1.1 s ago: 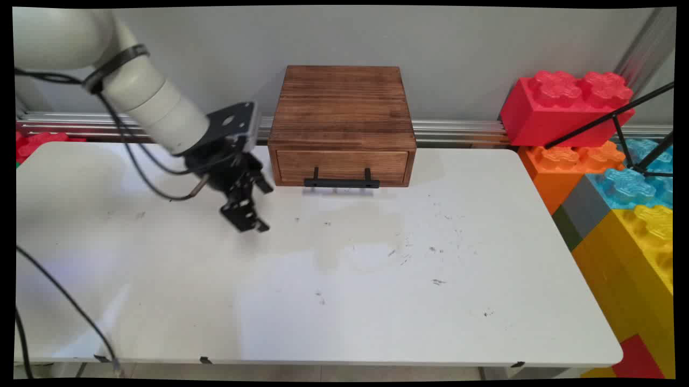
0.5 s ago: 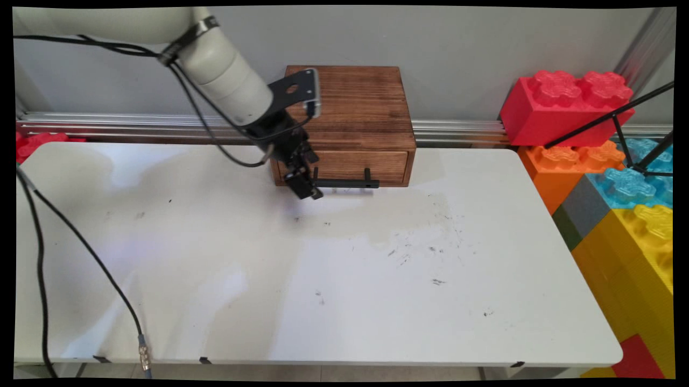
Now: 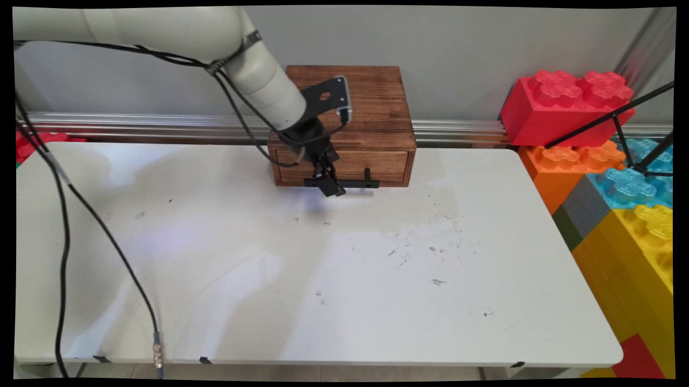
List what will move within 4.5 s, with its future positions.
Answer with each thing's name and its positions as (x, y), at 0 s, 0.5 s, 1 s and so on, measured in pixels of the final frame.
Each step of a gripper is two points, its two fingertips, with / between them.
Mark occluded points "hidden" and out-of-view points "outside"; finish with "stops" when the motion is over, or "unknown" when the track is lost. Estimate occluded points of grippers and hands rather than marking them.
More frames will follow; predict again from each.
wooden drawer with black handle: (342, 140) (342, 140) (342, 140) (342, 140) (342, 144) (342, 158) (342, 175) (342, 194) (343, 213) (343, 218)
blue snack packet: hidden hidden hidden hidden hidden (348, 164) (348, 177) (348, 196) (347, 218) (347, 224)
black robot gripper: (340, 193)/(335, 158) (350, 201)/(345, 165) (351, 210)/(347, 174) (350, 218)/(346, 181) (351, 226)/(347, 188) (350, 248)/(346, 208) (348, 278)/(344, 233) (345, 311)/(340, 262) (335, 344)/(332, 292) (334, 353)/(331, 300)

